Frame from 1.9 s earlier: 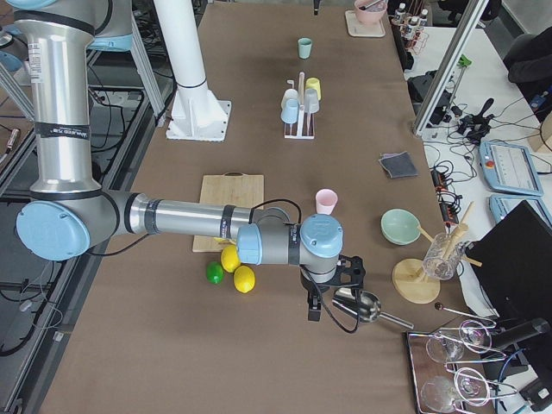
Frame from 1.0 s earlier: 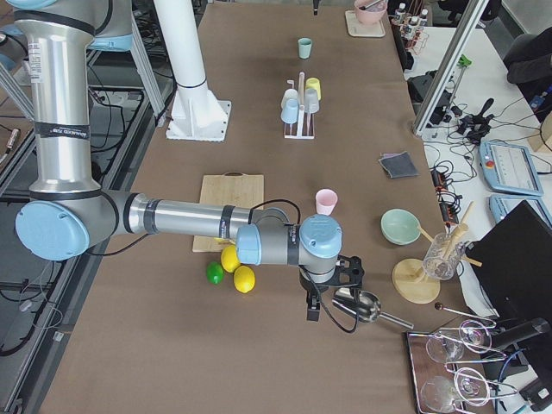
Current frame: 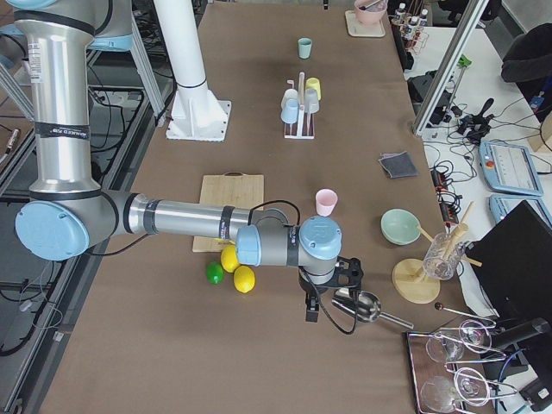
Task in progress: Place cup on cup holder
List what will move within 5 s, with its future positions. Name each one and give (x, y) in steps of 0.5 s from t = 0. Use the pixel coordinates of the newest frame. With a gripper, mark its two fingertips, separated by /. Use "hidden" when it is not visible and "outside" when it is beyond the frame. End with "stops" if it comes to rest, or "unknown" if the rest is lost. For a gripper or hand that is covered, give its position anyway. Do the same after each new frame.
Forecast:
robot's left gripper: outside/(326, 9) outside/(327, 7) outside/(335, 7) (335, 8)/(335, 19) (332, 23)/(331, 32) (326, 35)/(324, 43) (322, 36)/(318, 44) (323, 40)/(317, 47) (323, 42)/(317, 48) (321, 46)/(314, 53) (320, 46)/(312, 52)
robot's right gripper: (313, 282)/(311, 314) (313, 283)/(311, 315) (313, 283)/(310, 314) (312, 279)/(310, 310) (334, 241)/(336, 269) (343, 211)/(348, 236) (350, 196)/(355, 219) (355, 184)/(360, 206) (350, 181)/(356, 202) (342, 185)/(349, 205) (337, 183)/(343, 203)

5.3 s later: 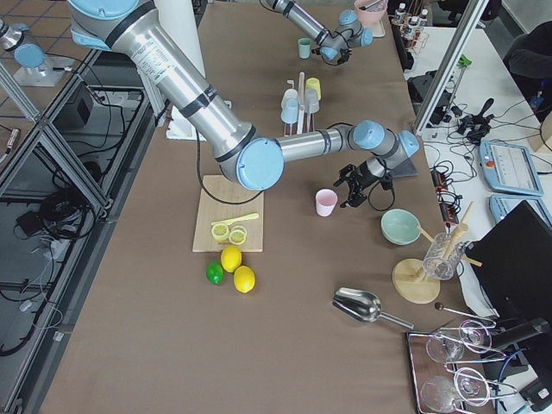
robot's left gripper: (320, 44)/(312, 50) (320, 43)/(312, 50) (318, 42)/(310, 48) (316, 43)/(309, 49) (314, 42)/(307, 48) (313, 42)/(306, 48) stops
robot's right gripper: (334, 186)/(340, 206) (331, 191)/(338, 210) (329, 193)/(335, 212) (328, 193)/(335, 212) (327, 194)/(334, 212) (324, 195)/(332, 213) (322, 197)/(330, 215) stops

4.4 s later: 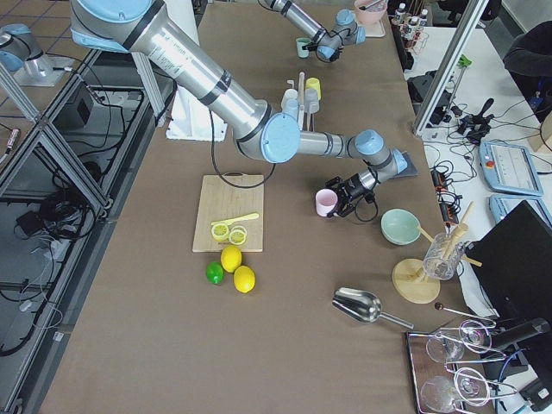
pink cup: (326, 202) (326, 200) (327, 199) (327, 198) (339, 178) (351, 159) (366, 157) (380, 155) (390, 154) hidden hidden
mint green cup: (303, 47) (309, 46) (315, 45) (322, 43) (327, 42) (332, 40) (329, 38) (327, 36) (321, 37) (309, 44) (297, 52)
robot's left gripper: (307, 42)/(303, 47) (308, 41)/(304, 45) (317, 34)/(312, 39) (323, 37)/(318, 41) (329, 37)/(322, 41) (335, 36)/(327, 40) (339, 28)/(330, 32) (336, 26)/(326, 31) (324, 31)/(314, 36) (314, 33)/(305, 38) (298, 49)/(290, 54)
robot's right gripper: (319, 197)/(326, 215) (318, 198)/(326, 216) (319, 197)/(326, 214) (319, 197)/(325, 210) (326, 185)/(332, 199) (343, 160)/(351, 173) (358, 144)/(369, 156) (381, 146)/(395, 155) (392, 145)/(406, 154) (386, 126)/(398, 137) (366, 107)/(379, 119)

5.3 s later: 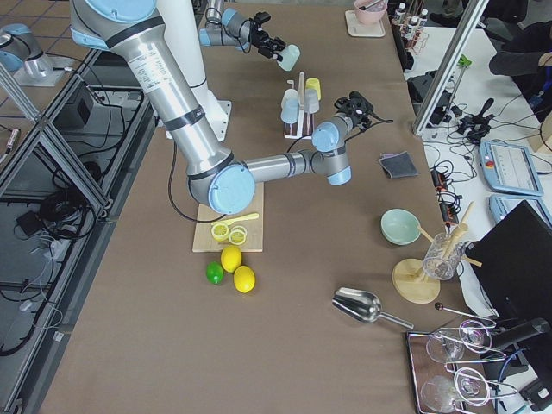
pink cup: hidden (342, 87) (340, 88) (338, 88) (335, 87) (331, 86) (327, 85) (324, 88) (323, 91) stops
mint green cup: (289, 57) (297, 62) (302, 66) (304, 70) (302, 75) (299, 80) stops
robot's left gripper: (290, 55)/(283, 60) (298, 59)/(292, 64) (302, 63)/(297, 69) (305, 65)/(300, 71) (306, 66)/(302, 73) (305, 65)/(299, 74) (305, 63)/(299, 73) (305, 58)/(300, 68) (306, 52)/(301, 62) (322, 45)/(317, 57) (338, 43)/(333, 56)
robot's right gripper: (353, 100)/(365, 112) (341, 87)/(353, 98) (336, 79)/(349, 90) (335, 81)/(348, 91) (333, 81)/(346, 91) (329, 79)/(342, 89) (324, 78)/(336, 88) (321, 79)/(333, 89) (319, 83)/(331, 93) stops

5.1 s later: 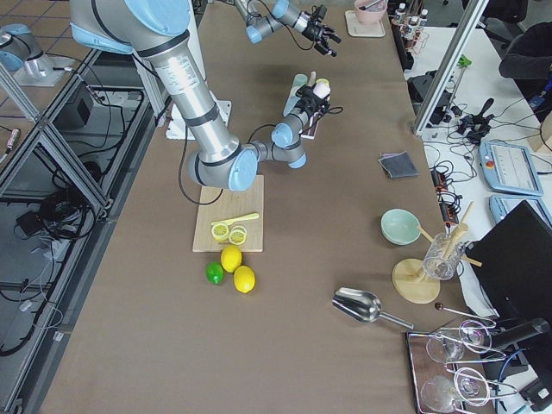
pink cup: (319, 91) (319, 92) (318, 96) (316, 103) (316, 107) stops
robot's left gripper: (340, 43)/(335, 55) (347, 38)/(344, 51) (342, 24)/(343, 34) outside/(344, 7) outside outside outside outside outside outside outside
robot's right gripper: (317, 84)/(329, 94) (316, 85)/(327, 94) (316, 84)/(327, 94) (314, 83)/(330, 97) (317, 82)/(333, 95) (330, 74)/(347, 87) (354, 69)/(372, 84) (385, 90)/(403, 105) (386, 107)/(400, 125) (356, 111)/(365, 130) (342, 159)/(349, 180)

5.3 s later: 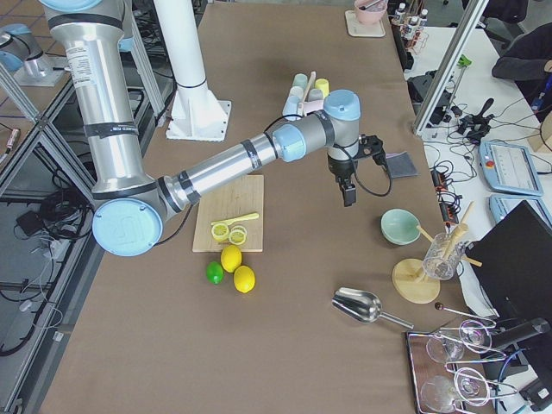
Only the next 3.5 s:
robot's right gripper: (338, 193)/(346, 216) (321, 242)/(324, 270) (311, 261)/(309, 290) stops

